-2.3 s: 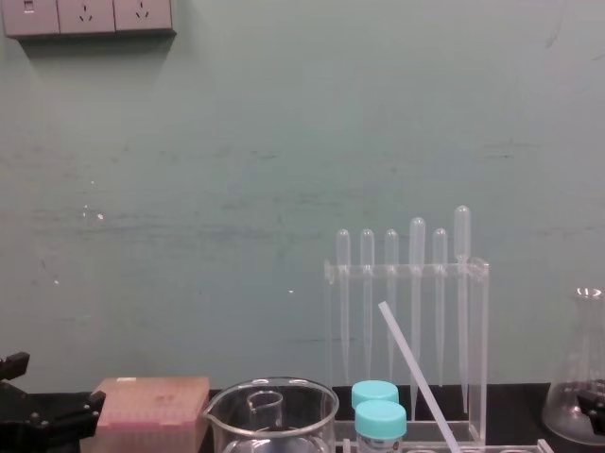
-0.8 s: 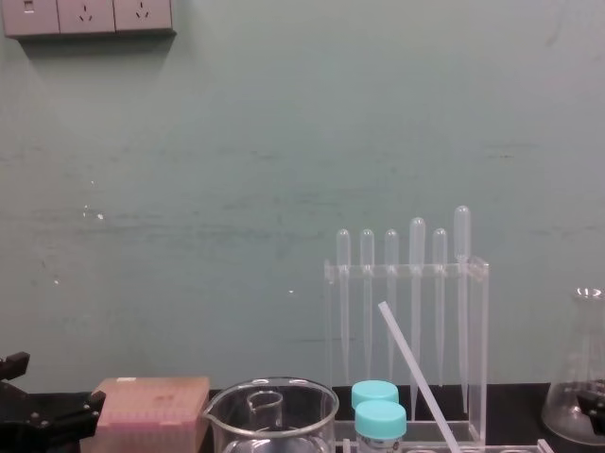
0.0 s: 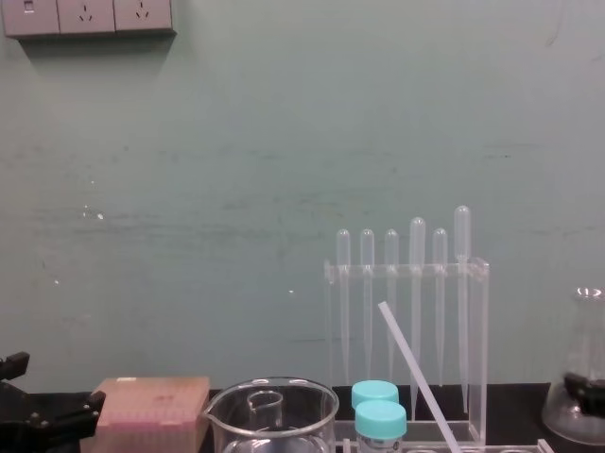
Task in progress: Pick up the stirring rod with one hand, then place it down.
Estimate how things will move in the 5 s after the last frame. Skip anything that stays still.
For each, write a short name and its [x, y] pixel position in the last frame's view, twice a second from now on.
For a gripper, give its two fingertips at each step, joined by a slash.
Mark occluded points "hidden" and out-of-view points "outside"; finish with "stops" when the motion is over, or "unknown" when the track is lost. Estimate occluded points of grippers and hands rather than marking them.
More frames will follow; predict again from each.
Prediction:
white translucent stirring rod: [443, 427] [443, 427] [443, 427] [443, 427] [443, 427] [443, 427] [448, 400] [463, 335] [484, 242] [490, 187] [488, 196]
right black gripper: [568, 384]/[603, 357] [465, 362]/[519, 335] [387, 362]/[436, 334] [366, 364]/[413, 336] [370, 362]/[408, 339] [381, 355]/[400, 343] [402, 325]/[410, 320] [429, 258]/[440, 253] [463, 162]/[474, 159] [475, 105]/[487, 102] [471, 113]/[483, 111]

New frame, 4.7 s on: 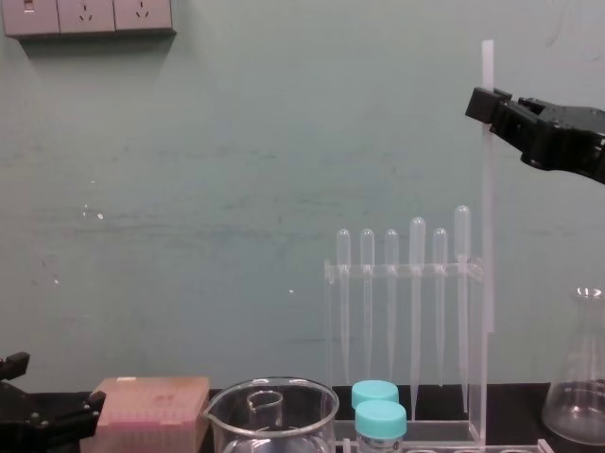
white translucent stirring rod: [488, 186] [489, 202] [490, 208] [490, 215] [489, 222] [487, 231] [481, 259] [472, 309] [460, 350] [455, 381] [456, 403]
right black gripper: [472, 103]/[484, 101] [470, 120]/[482, 118] [471, 125]/[484, 123] [470, 132]/[483, 130] [469, 139]/[481, 137] [467, 148]/[479, 145] [461, 174]/[473, 171] [450, 222]/[462, 219] [437, 263]/[448, 260] [429, 294]/[440, 291] [429, 316]/[439, 313]

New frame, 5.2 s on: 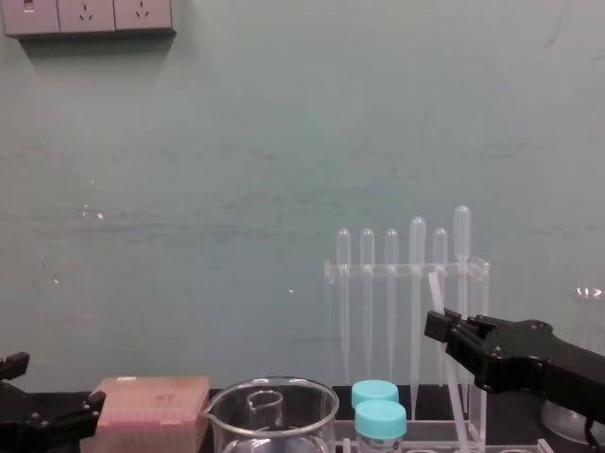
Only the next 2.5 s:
white translucent stirring rod: [458, 411] [447, 417] [447, 426] stops
right black gripper: [429, 324]/[440, 321] [419, 324]/[441, 314] [408, 327]/[452, 308] [527, 352]/[577, 331] [572, 381]/[603, 356] [575, 384]/[603, 358]

